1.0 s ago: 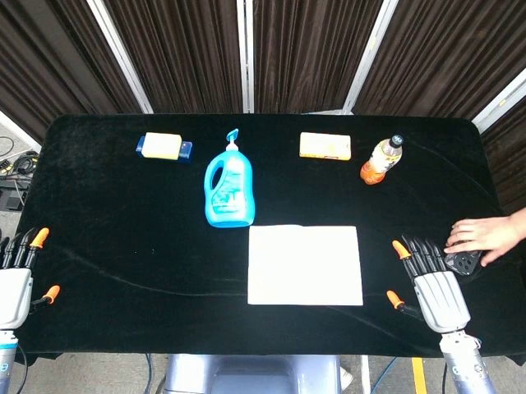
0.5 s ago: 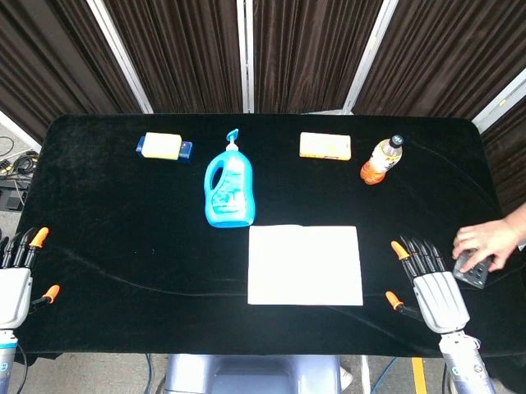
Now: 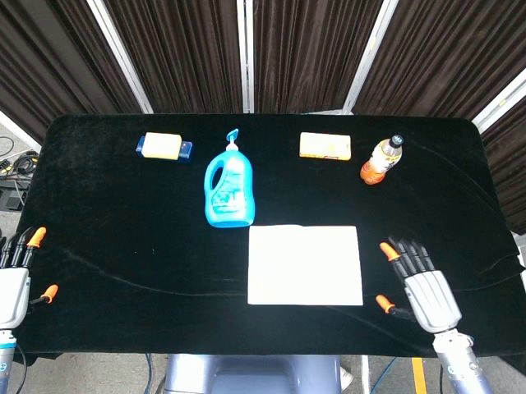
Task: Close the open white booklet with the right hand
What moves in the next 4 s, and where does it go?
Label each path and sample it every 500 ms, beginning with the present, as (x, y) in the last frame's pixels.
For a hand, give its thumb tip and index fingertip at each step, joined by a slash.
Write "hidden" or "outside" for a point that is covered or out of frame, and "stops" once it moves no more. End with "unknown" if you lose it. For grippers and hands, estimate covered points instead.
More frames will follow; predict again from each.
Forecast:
white booklet: (305, 265) (305, 265) (305, 265) (305, 265) (305, 265) (310, 252) (318, 236) (340, 238) (340, 242)
left robot hand: (56, 286)/(44, 228) (52, 285)/(38, 228) (45, 284)/(29, 226) (38, 282)/(18, 224) (35, 282)/(16, 222) (38, 282)/(18, 224) (40, 282)/(21, 224) stops
right robot hand: (377, 297)/(381, 244) (327, 316)/(322, 261) (293, 320)/(287, 264) (276, 313)/(273, 259) (276, 308)/(274, 256) (280, 286)/(284, 242) (293, 265)/(301, 227) (333, 254)/(350, 215) (352, 250)/(376, 210)

